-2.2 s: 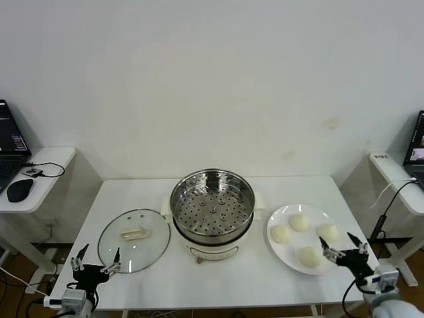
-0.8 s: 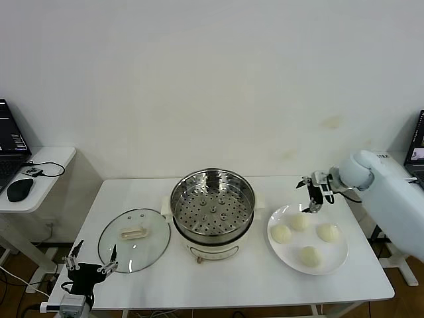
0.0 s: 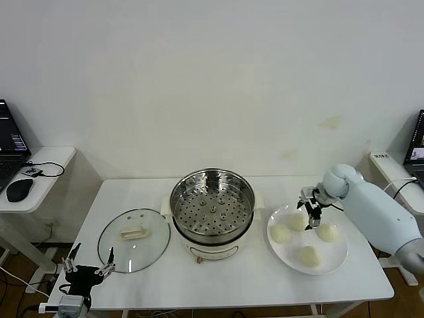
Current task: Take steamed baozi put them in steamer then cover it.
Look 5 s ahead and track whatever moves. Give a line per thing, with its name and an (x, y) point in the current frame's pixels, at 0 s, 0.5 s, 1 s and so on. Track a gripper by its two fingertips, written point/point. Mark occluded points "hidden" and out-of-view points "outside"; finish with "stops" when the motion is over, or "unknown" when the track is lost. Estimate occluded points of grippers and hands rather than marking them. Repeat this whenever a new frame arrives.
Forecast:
white baozi: (299, 222) (299, 217) (298, 208) (298, 199) (262, 170) (225, 165) (209, 175) (207, 185) (209, 189) stops
robot's left gripper: (80, 242)/(112, 247) (82, 246)/(113, 250) (83, 247)/(114, 251) (87, 245)/(118, 249) (82, 243)/(114, 247) (77, 247)/(109, 249) (77, 247)/(109, 250) (77, 250)/(109, 253) (78, 252)/(110, 254) (82, 254)/(113, 257) (87, 249)/(118, 254)
robot's right gripper: (298, 211)/(304, 231) (298, 213)/(303, 233) (300, 216)/(302, 229) (294, 189)/(296, 203) (252, 158)/(257, 172) (212, 160)/(224, 172) (199, 175)/(214, 183) (200, 184)/(215, 191) (200, 186)/(218, 194) (201, 172)/(221, 185) (240, 144)/(250, 166)

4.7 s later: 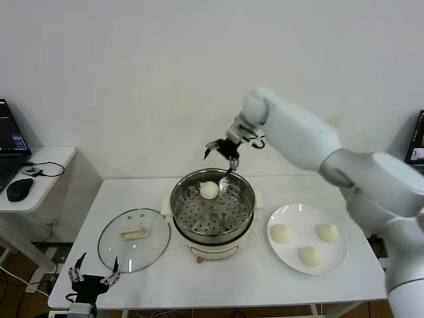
white baozi: (281, 233) (281, 233) (281, 233) (281, 233) (281, 233) (281, 233) (282, 232) (287, 222) (281, 198) (252, 184) (221, 193)
robot's left gripper: (85, 253)/(116, 256) (90, 248)/(121, 252) (91, 247)/(122, 252) (88, 252)/(119, 256) (91, 254)/(121, 258) (92, 257)/(121, 261) (92, 257)/(121, 261) (95, 254)/(124, 258) (93, 252)/(123, 256) (86, 247)/(117, 250) (82, 246)/(114, 248)
robot's right gripper: (211, 155)/(228, 173) (270, 150)/(276, 172) (296, 196)/(300, 219) (284, 214)/(287, 236) (280, 220)/(282, 242) (280, 224)/(282, 245) (282, 228)/(283, 245) (290, 218)/(291, 235) (284, 185)/(286, 203) (237, 174)/(240, 191) (201, 183)/(204, 200)

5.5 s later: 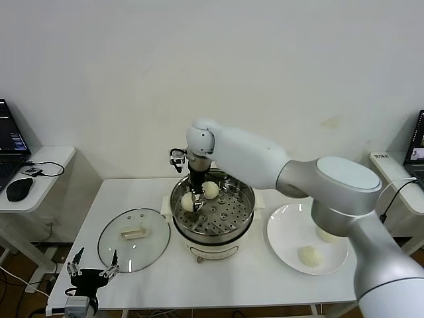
white baozi: (309, 256) (309, 256) (309, 256) (309, 256) (309, 256) (309, 256) (309, 256) (311, 256) (313, 247) (294, 206) (252, 176)
robot's left gripper: (83, 247)/(115, 249) (84, 248)/(116, 249) (89, 251)/(120, 253) (91, 254)/(121, 256) (91, 259)/(122, 262) (91, 264)/(121, 267) (92, 266)/(122, 268) (92, 267)/(122, 269) (95, 265)/(124, 267) (92, 261)/(121, 263) (84, 259)/(115, 260)
robot's right gripper: (193, 197)/(195, 213) (190, 194)/(192, 214) (222, 174)/(228, 196) (279, 187)/(286, 211) (302, 221)/(309, 244) (305, 237)/(312, 260) (307, 244)/(314, 267) (310, 249)/(316, 269) (313, 242)/(318, 260) (295, 198)/(300, 216) (246, 165)/(256, 182)

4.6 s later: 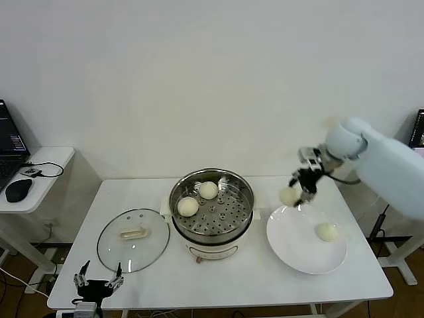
white baozi: (290, 196) (242, 172) (217, 194) (211, 214) (209, 222) stops
robot's left gripper: (90, 260)/(120, 262) (83, 259)/(114, 260) (79, 259)/(111, 259) (78, 259)/(110, 258) (79, 258)/(110, 258) (83, 257)/(114, 258) (89, 254)/(120, 256) (93, 258)/(123, 260) (90, 262)/(120, 264) (91, 264)/(120, 267) (91, 267)/(120, 269)
robot's right gripper: (287, 188)/(292, 205) (236, 167)/(247, 183) (207, 192)/(224, 204) (203, 213)/(222, 219) (200, 223)/(220, 227) (197, 208)/(222, 217) (238, 165)/(251, 188) (291, 185)/(298, 208) (312, 213)/(319, 235) (325, 221)/(331, 242) (324, 222)/(329, 243)

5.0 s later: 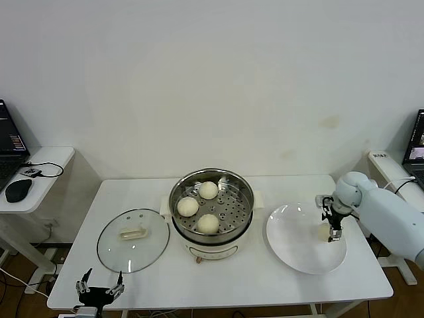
white baozi: (327, 233) (327, 233) (329, 229) (311, 203) (268, 174) (235, 179) (230, 196) (231, 200) stops
robot's left gripper: (91, 267)/(120, 269) (92, 269)/(121, 271) (93, 267)/(122, 269) (88, 260)/(118, 263) (84, 253)/(115, 256) (85, 248)/(116, 252) (83, 248)/(114, 251) (85, 249)/(116, 252) (87, 250)/(117, 253) (90, 246)/(121, 248) (90, 236)/(122, 236)
robot's right gripper: (324, 222)/(329, 243) (324, 224)/(328, 244) (327, 225)/(330, 239) (310, 197)/(313, 211) (266, 167)/(270, 181) (231, 174)/(236, 188) (227, 192)/(233, 205) (228, 195)/(234, 210) (231, 183)/(236, 205) (245, 139)/(240, 163) (296, 120)/(276, 138)

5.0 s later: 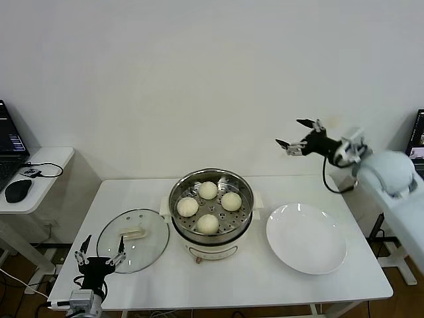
glass lid with cream handle: (134, 240) (134, 240) (134, 240) (134, 240) (134, 240) (134, 240) (133, 240) (131, 240) (129, 240) (129, 233) (129, 219)
robot's left gripper: (90, 236)/(122, 236) (87, 223)/(118, 229) (109, 218)/(128, 232) (122, 221)/(130, 236) (122, 220)/(127, 235) (120, 218)/(125, 233) (123, 212)/(128, 228) (121, 208)/(128, 223) (125, 216)/(128, 223) (123, 219)/(124, 220) (109, 205)/(110, 206)
robot's right gripper: (296, 120)/(276, 138) (327, 169)/(302, 177) (341, 216)/(316, 219) (349, 229)/(323, 230) (350, 235)/(324, 236) (350, 238)/(324, 239) (350, 240)/(324, 241) (351, 240)/(325, 241) (352, 242)/(326, 242) (353, 241)/(326, 242) (353, 235)/(327, 235)

